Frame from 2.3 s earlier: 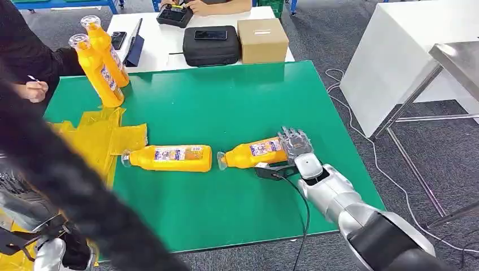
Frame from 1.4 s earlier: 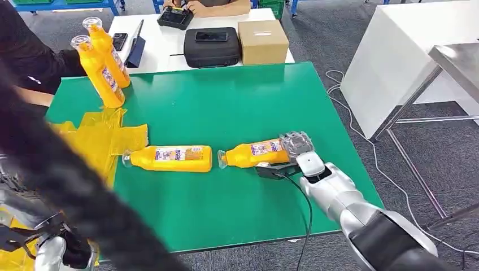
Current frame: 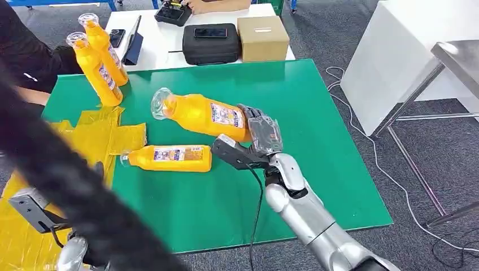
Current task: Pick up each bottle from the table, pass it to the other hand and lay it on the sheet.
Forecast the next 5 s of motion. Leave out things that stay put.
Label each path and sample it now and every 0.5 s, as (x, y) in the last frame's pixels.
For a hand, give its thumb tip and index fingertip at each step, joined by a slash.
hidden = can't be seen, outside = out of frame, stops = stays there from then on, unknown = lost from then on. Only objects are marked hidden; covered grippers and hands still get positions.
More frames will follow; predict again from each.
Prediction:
orange juice bottle: (207, 118) (179, 135) (162, 150) (161, 151) (150, 153) (140, 159) (132, 167) (126, 173) (125, 175) (94, 191) hidden
left robot hand: (100, 163)/(71, 153) (118, 159)/(90, 142) (131, 158)/(109, 135) (141, 158)/(126, 134) (145, 157)/(123, 132) (139, 158)/(118, 136) (132, 163)/(119, 144) (125, 166)/(119, 151) (121, 166)/(116, 153) (86, 183)/(79, 171) (78, 192)/(62, 176)
right robot hand: (241, 142)/(239, 106) (217, 156)/(212, 119) (201, 168)/(194, 131) (198, 169)/(191, 132) (191, 171)/(184, 134) (182, 179)/(174, 141) (173, 188)/(165, 149) (166, 195)/(158, 156) (166, 199)/(161, 160) (243, 168)/(254, 141) (258, 163)/(266, 136)

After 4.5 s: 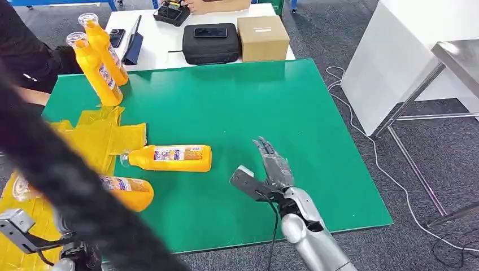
orange juice bottle: (94, 191) hidden hidden (85, 196) (95, 194) (103, 189) (109, 185) (107, 187) (89, 187) (51, 150) (13, 69)
left robot hand: (86, 183)/(79, 171) (78, 192)/(62, 176) (75, 199)/(56, 179) (97, 200)/(94, 174) (107, 197)/(108, 166) (101, 195)/(96, 163) (92, 191)/(78, 157) (89, 183)/(70, 144) (98, 183)/(82, 140) (107, 182)/(90, 135) (112, 178)/(96, 129)
right robot hand: (243, 168)/(254, 141) (258, 163)/(266, 136) (270, 158)/(276, 133) (270, 161)/(277, 136) (270, 162)/(278, 137) (269, 161)/(277, 136) (261, 159)/(268, 131) (222, 154)/(226, 121) (190, 159)/(191, 127) (182, 167)/(183, 138) (187, 171)/(187, 143)
human hand with pen: outside outside outside outside outside outside (39, 89)/(46, 101) (66, 167)/(57, 172) (58, 210)/(36, 205) outside (16, 81)/(28, 94)

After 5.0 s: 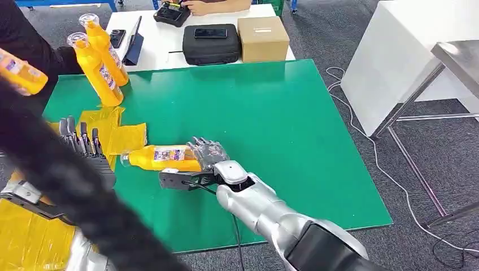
orange juice bottle: (13, 69) (31, 65) (49, 61) (63, 58) stops
left robot hand: (112, 178)/(96, 129) (114, 172)/(97, 120) (115, 166)/(98, 112) (116, 161)/(100, 105) (118, 160)/(101, 104) (119, 159)/(102, 103) (117, 162)/(99, 107) (113, 166)/(94, 112) (110, 170)/(90, 117) (101, 179)/(79, 126) (106, 175)/(84, 122)
right robot hand: (187, 171)/(187, 143) (190, 170)/(191, 142) (194, 169)/(196, 140) (196, 168)/(199, 140) (197, 170)/(199, 144) (197, 172)/(200, 147) (194, 164)/(199, 137) (190, 154)/(198, 123) (186, 144)/(196, 108) (181, 120)/(195, 81) (178, 123)/(193, 84)

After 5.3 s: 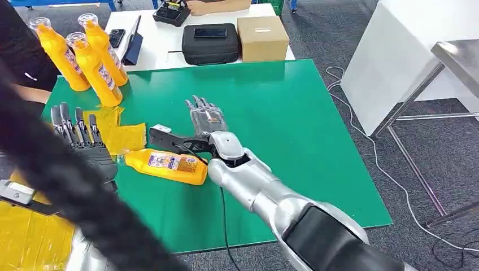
orange juice bottle: (166, 165) (166, 165) (166, 165) (181, 169) (183, 169) (184, 169) (187, 169) (190, 169) (192, 170) (194, 171) (193, 152)
black smartphone: (210, 34) (210, 34) (210, 34) (210, 34) (216, 22) (222, 10) (224, 2) stops
left robot hand: (114, 168)/(93, 115) (109, 169)/(85, 115) (109, 169)/(86, 115) (109, 169)/(87, 115) (108, 170)/(85, 115) (107, 170)/(84, 115) (106, 171)/(83, 116) (107, 171)/(84, 117) (109, 173)/(86, 120) (109, 176)/(88, 125) (118, 181)/(112, 138)
right robot hand: (174, 138)/(187, 101) (156, 146)/(166, 105) (156, 151)/(165, 113) (159, 154)/(166, 116) (168, 169)/(173, 133) (177, 183)/(180, 149) (186, 192)/(188, 158) (196, 191)/(198, 157) (204, 191)/(204, 158) (208, 190)/(207, 159) (211, 175)/(211, 143)
human hand with pen: outside (49, 75)/(55, 83) (111, 135)/(117, 150) (81, 105)/(93, 117) outside outside outside outside outside outside outside
human hand on the right: (187, 3)/(189, 8) (187, 3)/(189, 8) (187, 3)/(189, 8) (204, 26)/(213, 37) (213, 18)/(218, 28) (222, 9)/(223, 18) (226, 4)/(222, 12) (223, 4)/(215, 12) stops

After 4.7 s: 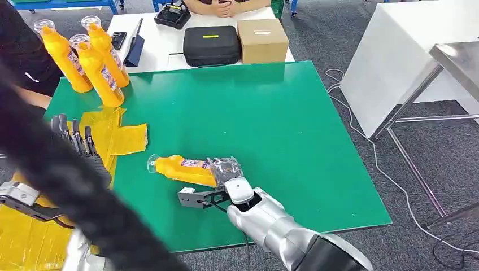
orange juice bottle: (194, 171) (193, 140) (172, 142) (150, 145) (129, 152) (121, 158) (118, 163) (116, 169) (111, 174) (99, 175) (86, 176)
left robot hand: (109, 178)/(88, 127) (123, 183)/(128, 144) (131, 171)/(127, 143) (138, 158)/(126, 142) (132, 159)/(117, 139) (127, 164)/(119, 136) (123, 167)/(119, 141) (120, 169)/(117, 148) (114, 171)/(114, 154) (101, 175)/(106, 158) (89, 179)/(97, 162)
right robot hand: (209, 190)/(207, 159) (213, 165)/(213, 133) (200, 169)/(196, 133) (186, 174)/(178, 133) (171, 183)/(160, 138) (166, 188)/(151, 142) (161, 191)/(146, 146) (157, 194)/(141, 151) (159, 193)/(147, 152) (189, 174)/(191, 138) (219, 156)/(235, 124)

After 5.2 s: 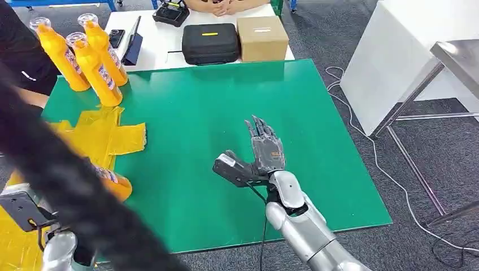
orange juice bottle: (81, 172) (81, 166) (85, 162) (89, 158) (94, 153) (93, 152) hidden hidden hidden hidden (79, 166)
left robot hand: (81, 176)/(87, 157) (75, 168)/(69, 142) (81, 165)/(76, 138) (90, 165)/(78, 139) (100, 165)/(81, 141) (102, 165)/(81, 141) (88, 151)/(65, 129) (74, 137)/(50, 117) (68, 124)/(44, 97) (65, 111)/(46, 72) (64, 101)/(47, 52)
right robot hand: (228, 151)/(245, 121) (223, 147)/(239, 117) (223, 147)/(238, 118) (221, 150)/(234, 121) (219, 153)/(231, 124) (219, 156)/(230, 127) (216, 158)/(227, 129) (214, 159)/(225, 132) (224, 142)/(235, 109) (242, 113)/(253, 71) (257, 89)/(267, 40)

